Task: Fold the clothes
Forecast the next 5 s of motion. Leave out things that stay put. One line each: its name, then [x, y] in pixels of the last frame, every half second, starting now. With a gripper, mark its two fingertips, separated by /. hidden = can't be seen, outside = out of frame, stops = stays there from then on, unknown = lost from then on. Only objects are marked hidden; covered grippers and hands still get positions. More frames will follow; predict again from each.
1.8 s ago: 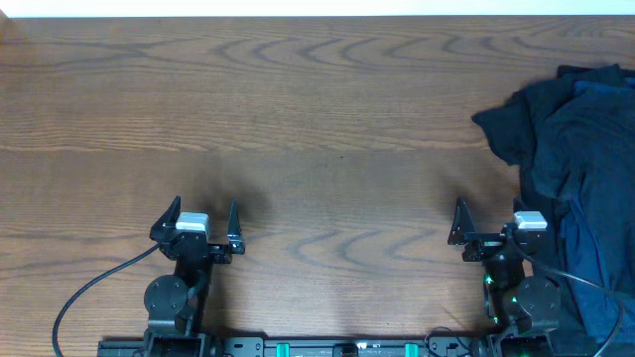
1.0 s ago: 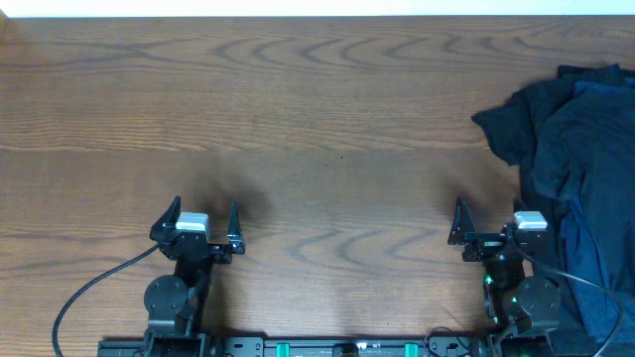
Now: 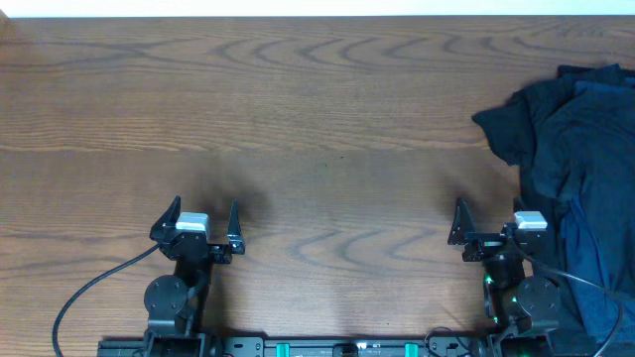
robot's right gripper: [461, 198]/[513, 198] [461, 198]/[513, 198] [461, 198]/[513, 198] [461, 198]/[513, 198] [461, 198]/[513, 198] [461, 198]/[513, 198] [467, 197]/[521, 198] [495, 155]/[558, 163] [527, 140]/[577, 154] [545, 144]/[562, 150] [532, 154]/[551, 161]

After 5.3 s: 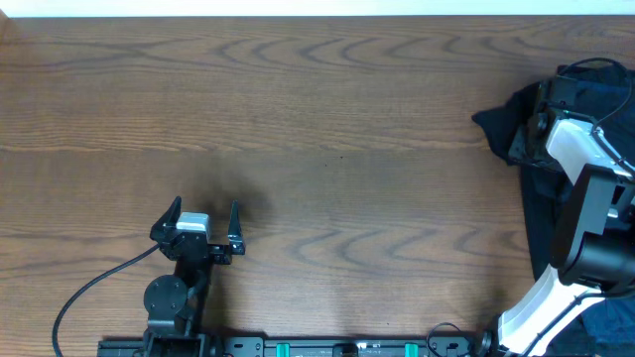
dark teal t-shirt: [591, 177] [591, 177] [591, 177] [591, 177] [591, 177] [591, 177] [590, 175] [581, 170] [574, 169] stops
black t-shirt: [562, 188] [562, 188] [562, 188] [562, 188] [562, 188] [562, 188] [562, 188] [551, 187] stops
blue denim garment: [605, 206] [605, 206] [605, 206] [605, 206] [605, 206] [605, 206] [605, 206] [595, 202] stops
robot's right gripper: [529, 152]/[549, 159] [528, 146]/[551, 154] [538, 130]/[561, 137] [531, 137]/[556, 144] [540, 140]/[562, 146] [545, 141]/[560, 145] [555, 139]/[555, 139] [545, 120]/[546, 120] [516, 126]/[525, 128] [490, 149]/[506, 154] [495, 155]/[495, 155]

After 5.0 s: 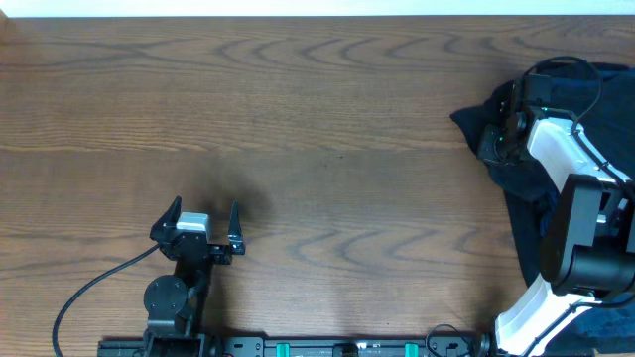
dark teal t-shirt: [573, 169] [573, 169] [573, 167] [537, 170] [466, 193] [429, 206] stops
robot's left gripper: [184, 200]/[239, 206] [184, 200]/[239, 205] [184, 200]/[239, 205] [184, 200]/[239, 205] [184, 200]/[239, 206] [184, 200]/[239, 206] [184, 200]/[239, 206] [184, 200]/[239, 205] [189, 200]/[243, 206] [213, 189]/[264, 200] [218, 155]/[269, 153]
robot's right gripper: [495, 155]/[495, 155] [507, 144]/[507, 144] [502, 130]/[502, 130] [404, 119]/[404, 119] [264, 193]/[264, 193] [234, 213]/[246, 205] [290, 167]/[310, 159] [461, 112]/[507, 126] [489, 115]/[534, 135] stops

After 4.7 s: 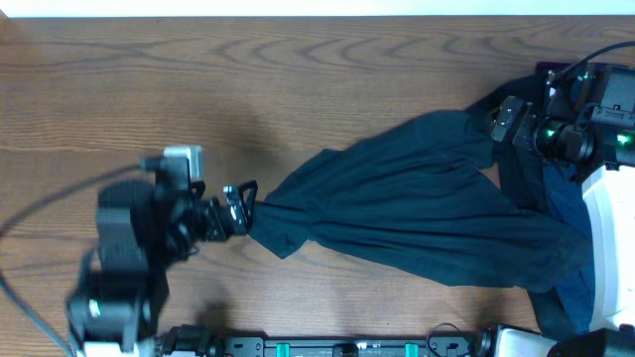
dark teal t-shirt: [427, 206] [427, 206] [427, 206] [427, 206] [427, 206] [424, 204] [376, 197] [312, 187] [302, 187] stops
robot's left gripper: [213, 177]/[265, 180] [234, 152]/[263, 149] [280, 179]/[281, 179] [288, 183]/[289, 183] [291, 192]/[292, 192] [285, 186]/[286, 186] [238, 164]/[239, 163] [173, 174]/[174, 173] [172, 165]/[173, 163] [211, 153]/[216, 151] [206, 174]/[251, 153]

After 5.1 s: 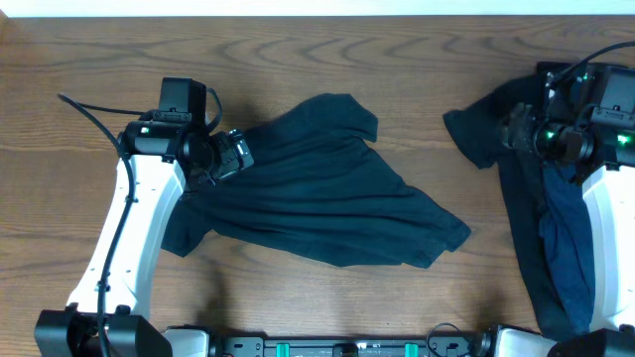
robot's right gripper: [502, 124]/[523, 132] [487, 129]/[487, 129] [462, 139]/[462, 139] [505, 131]/[506, 131] [473, 94]/[475, 94] [365, 90]/[366, 89] [354, 120]/[354, 120] [352, 134]/[354, 133] [355, 120]/[358, 119] [357, 104]/[365, 101] [365, 87]/[389, 82]

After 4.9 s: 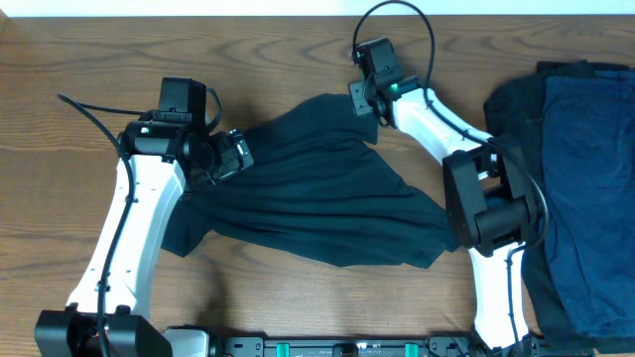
dark teal t-shirt: [301, 186] [301, 186] [301, 186] [301, 186] [301, 184] [302, 176] [303, 172] stops
robot's right gripper: [359, 91]/[382, 85] [390, 82]/[410, 79] [382, 110]/[382, 110] [348, 121]/[348, 121] [332, 118]/[332, 118] [310, 79]/[310, 79] [301, 69]/[330, 63] [398, 108]/[407, 107] [445, 187]/[445, 187] [442, 198]/[442, 198] [439, 168]/[439, 168]

